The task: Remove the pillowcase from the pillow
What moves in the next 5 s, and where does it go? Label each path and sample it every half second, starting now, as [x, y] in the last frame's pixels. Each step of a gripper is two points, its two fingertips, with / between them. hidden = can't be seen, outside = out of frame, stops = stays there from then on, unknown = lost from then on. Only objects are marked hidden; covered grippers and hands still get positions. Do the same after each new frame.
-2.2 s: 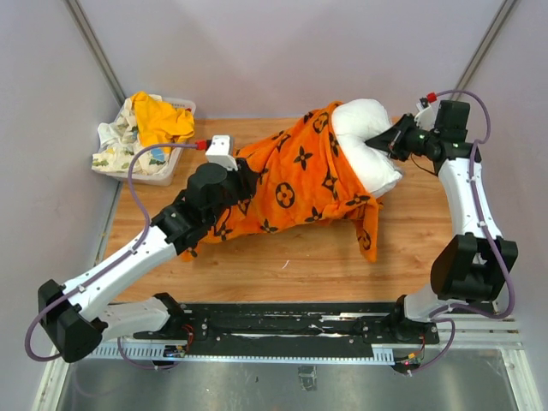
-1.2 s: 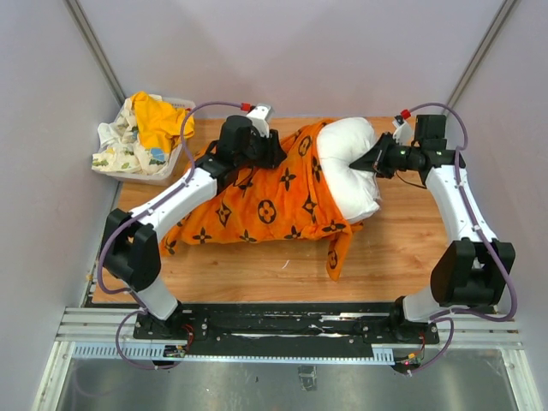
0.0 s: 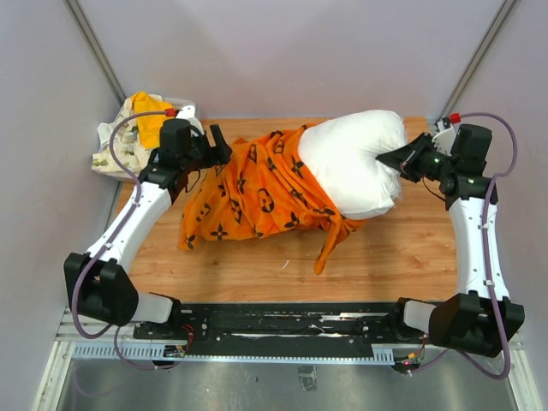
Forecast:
white pillow: [314, 175] [315, 173] [315, 173] [318, 167] [326, 162] [336, 159] [335, 156] [328, 156] [321, 156] [321, 155] [309, 160]
orange patterned pillowcase: [260, 191] [262, 190] [264, 190] [258, 193] [263, 193] [278, 189] [280, 186] [276, 181] [246, 176] [247, 177] [244, 182]
robot's left gripper: [206, 153]/[231, 150] [189, 156]/[217, 150] [215, 192]/[232, 185] [184, 191]/[184, 191] [154, 202]/[154, 201] [196, 158]/[217, 148] [287, 177]/[310, 191] [270, 184]/[271, 185] [186, 190]/[192, 187] [228, 147]/[252, 144] [267, 158]/[268, 158]
robot's right gripper: [378, 158]/[379, 159] [380, 154]/[381, 155] [378, 155]/[378, 156] [376, 145]/[377, 146] [385, 133]/[385, 134] [399, 127]/[400, 128] [388, 127]/[389, 128] [384, 130]/[385, 131] [387, 135]/[388, 136] [374, 134]/[374, 135] [359, 144]/[360, 145]

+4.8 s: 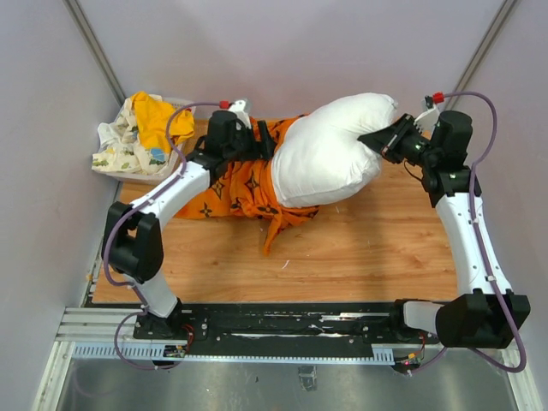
white pillow: [313, 156] [301, 164] [296, 166] [296, 167] [291, 175] [291, 180] [305, 170] [308, 165] [299, 166] [293, 172] [306, 162]
orange patterned pillowcase: [243, 178] [236, 189] [221, 193] [219, 196] [218, 209] [219, 230] [240, 246] [248, 248] [242, 249] [239, 259] [245, 247]
robot's left gripper: [258, 149]/[278, 148] [214, 170]/[215, 170] [205, 176]/[229, 166] [247, 130]/[273, 127] [256, 153]/[257, 153] [219, 174]/[220, 173] [252, 175]/[254, 175] [210, 166]/[240, 160] [242, 172]/[259, 168] [205, 200]/[206, 200] [183, 173]/[201, 161]
robot's right gripper: [359, 138]/[360, 139] [364, 146]/[365, 147] [364, 144]/[365, 145] [359, 145]/[360, 145] [355, 152]/[355, 153] [347, 153]/[348, 154] [347, 112]/[347, 112] [342, 113]/[343, 113] [333, 113]/[334, 113] [342, 120]/[342, 120] [354, 111]/[355, 112]

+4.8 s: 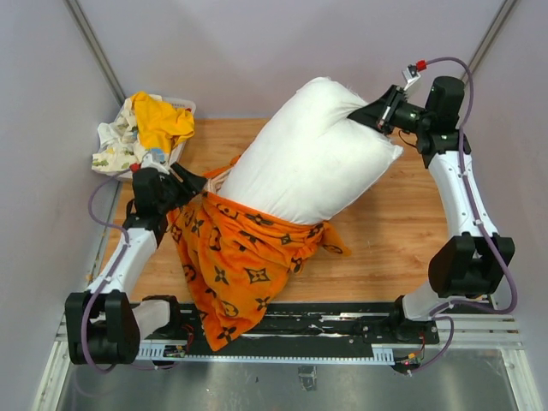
white pillow: [299, 165] [319, 156] [340, 155] [335, 146] [341, 144] [343, 142] [339, 140] [336, 137] [298, 122] [286, 119] [283, 120]
orange patterned pillowcase: [240, 254] [254, 231] [270, 216] [264, 177] [271, 170] [266, 172] [257, 171] [262, 172] [231, 166] [219, 165] [216, 162]
robot's left gripper: [191, 188]/[204, 178] [234, 155]/[258, 156] [301, 211]/[314, 226] [241, 177]/[241, 177] [225, 182]/[255, 188] [294, 200]/[317, 223] [242, 205]/[242, 205] [216, 176]/[247, 176] [303, 162]/[330, 193] [278, 150]/[312, 170] [248, 154]/[286, 173]
robot's right gripper: [350, 115]/[350, 116] [375, 110]/[376, 111] [406, 117]/[407, 118] [399, 126]/[400, 128] [411, 123]/[412, 124] [408, 119]/[409, 120] [407, 119]/[408, 120] [397, 116]/[398, 117] [326, 101]/[328, 101] [316, 107]/[318, 107] [314, 111]/[315, 110]

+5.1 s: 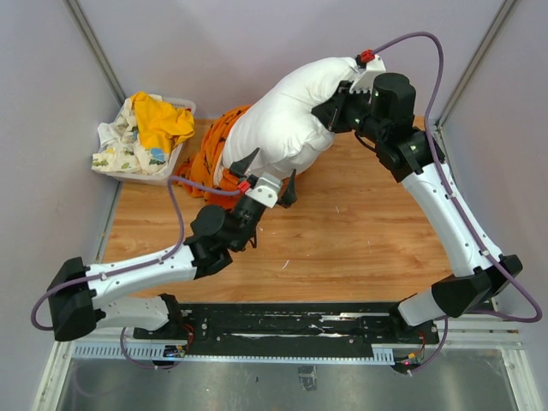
white pillow: [283, 121] [287, 117] [299, 105] [280, 87] [281, 89] [277, 94] [278, 91] [285, 87] [287, 89] [281, 89] [280, 88]
orange patterned pillowcase: [216, 162] [224, 160] [243, 167] [243, 163] [244, 175] [229, 177] [234, 181] [239, 177] [234, 178] stops
robot's left gripper: [259, 148]/[295, 168] [294, 126]/[302, 132] [278, 72]/[280, 73] [261, 50]/[264, 51] [263, 42]/[267, 43] [256, 18]/[259, 19] [254, 15]/[258, 15] [271, 28]/[275, 28] [274, 32]/[277, 33] [266, 26]/[269, 26] [266, 27]/[270, 28]
robot's right gripper: [313, 111]/[315, 111] [318, 107]/[319, 106] [368, 102]/[398, 107] [341, 129]/[353, 143] [293, 138]/[295, 140] [287, 193]/[288, 194] [291, 174]/[312, 174] [266, 149]/[285, 134] [224, 188]/[237, 176] [232, 237]/[235, 233] [214, 185]/[232, 159]

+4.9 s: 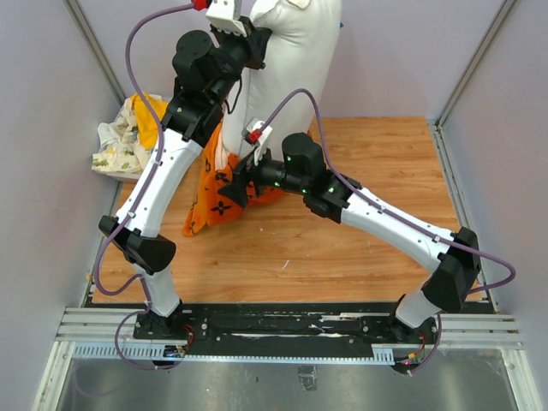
white pillow: [279, 87] [284, 90] [276, 97] [256, 104] [251, 113] [258, 123] [255, 127] [237, 122] [233, 112] [259, 86] [256, 83]
orange patterned pillowcase: [231, 182] [238, 182] [232, 189] [228, 200] [221, 213] [211, 213] [200, 213] [202, 228] [205, 232] [239, 198] [232, 190]
robot's left gripper: [266, 26]/[269, 27] [268, 38]/[271, 39] [262, 41]/[265, 42] [235, 40]/[238, 41] [228, 43]/[232, 44] [249, 57]/[252, 59] [246, 61]/[250, 63] [192, 54]/[195, 54] outside outside outside
robot's right gripper: [218, 191]/[235, 168] [206, 170]/[224, 148] [216, 205]/[217, 204] [216, 237]/[232, 217] [298, 145]/[318, 136] [290, 155]/[300, 161] [269, 175]/[273, 177] [267, 189]/[268, 189] [255, 210]/[263, 209] [305, 167]/[326, 169] [261, 163]/[285, 154]

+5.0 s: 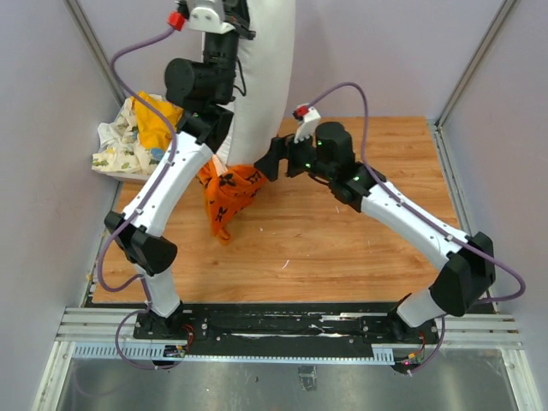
white pillow: [255, 83] [256, 85] [248, 87] [227, 105] [187, 105] [142, 103] [176, 104] [213, 105] [196, 105] [185, 113] [179, 128]
orange patterned pillowcase: [231, 190] [231, 196] [230, 198] [228, 211] [230, 213] [272, 195] [300, 192] [328, 190] [332, 193] [331, 194] [326, 195]
robot's left gripper: outside [263, 2]/[267, 2] outside outside outside outside outside [182, 12]/[185, 12] [143, 23]/[146, 22] [81, 31]/[116, 16] [89, 30]/[134, 28]
robot's right gripper: [256, 164]/[280, 154] [234, 183]/[258, 173] [240, 194]/[243, 193] [242, 229]/[243, 228] [255, 234]/[257, 233] [322, 201]/[323, 201] [368, 153]/[369, 154] [377, 151]/[379, 151] [372, 155]/[373, 155] [363, 157]/[365, 158] [327, 155]/[332, 155]

